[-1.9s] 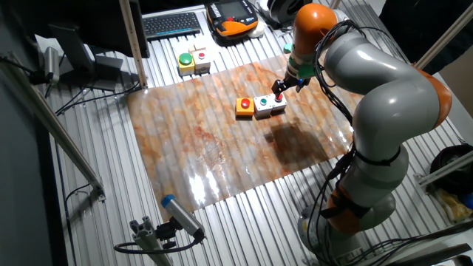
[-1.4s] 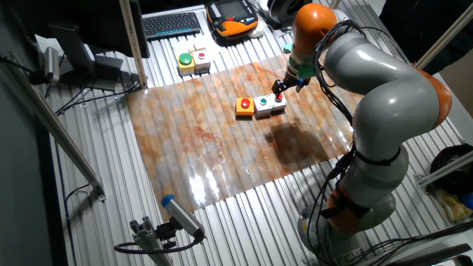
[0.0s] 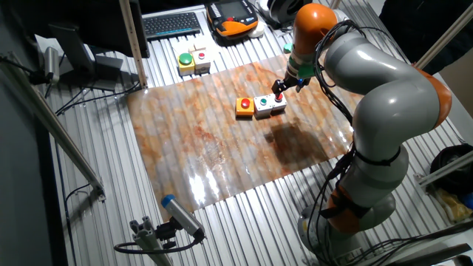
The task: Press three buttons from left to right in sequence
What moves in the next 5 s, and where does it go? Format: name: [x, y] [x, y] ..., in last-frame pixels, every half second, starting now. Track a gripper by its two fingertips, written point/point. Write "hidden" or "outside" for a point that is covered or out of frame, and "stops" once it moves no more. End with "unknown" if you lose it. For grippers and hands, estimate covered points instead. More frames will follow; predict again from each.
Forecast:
gripper: [277, 95]/[296, 90] [277, 95]/[296, 90] [279, 94]/[293, 92] [282, 94]/[288, 93] [285, 92]/[285, 92] [283, 89]/[283, 89] [282, 84]/[282, 84] [280, 88]/[280, 88] [279, 89]/[279, 89] stops

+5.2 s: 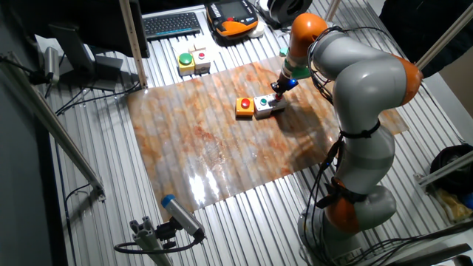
gripper: [278, 94]/[278, 94] [278, 95]/[278, 95] [274, 91]/[274, 91] [268, 93]/[274, 93] [268, 96]/[274, 96] [266, 98]/[276, 100] [268, 99]/[279, 102] [266, 99]/[277, 104] stops

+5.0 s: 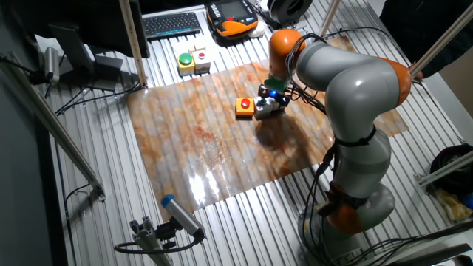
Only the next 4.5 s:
gripper: [265, 100]/[278, 106] [264, 100]/[278, 106] [263, 99]/[277, 105] [260, 96]/[271, 101] [256, 96]/[258, 97] [251, 97]/[251, 97] [247, 99]/[247, 99] [246, 101]/[246, 101] [246, 101]/[246, 101] [252, 99]/[252, 99]

